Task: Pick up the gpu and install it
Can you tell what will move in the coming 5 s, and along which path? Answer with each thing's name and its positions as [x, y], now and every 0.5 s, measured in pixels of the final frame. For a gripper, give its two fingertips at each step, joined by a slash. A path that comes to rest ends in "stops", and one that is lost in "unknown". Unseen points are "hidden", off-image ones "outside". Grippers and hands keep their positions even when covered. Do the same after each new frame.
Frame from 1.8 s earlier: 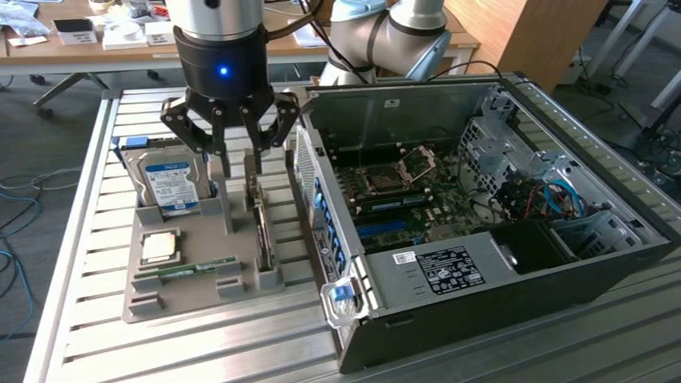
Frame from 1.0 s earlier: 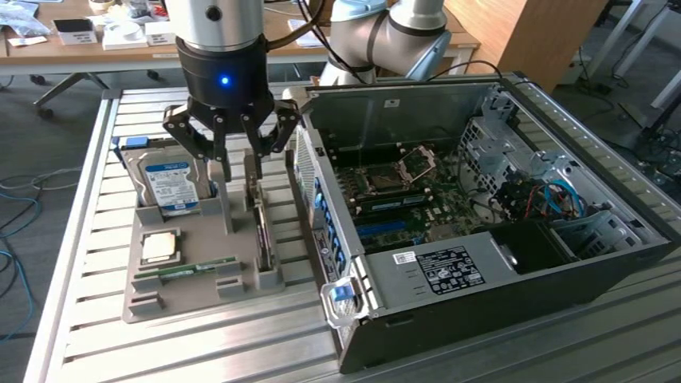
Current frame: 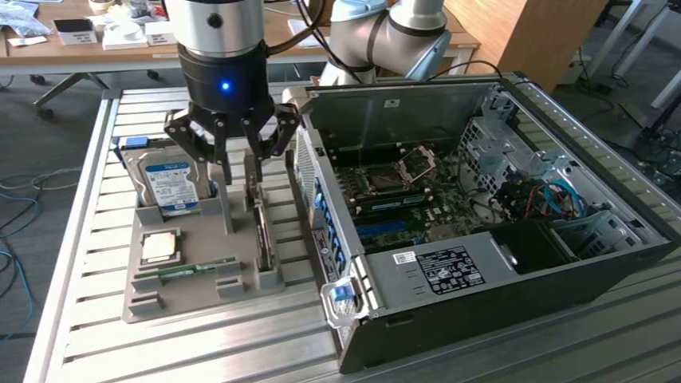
gripper: [259, 178]/[231, 181] [259, 181]/[232, 184] [259, 181]/[232, 184] [260, 184]/[233, 187] [260, 187]/[233, 190] stops

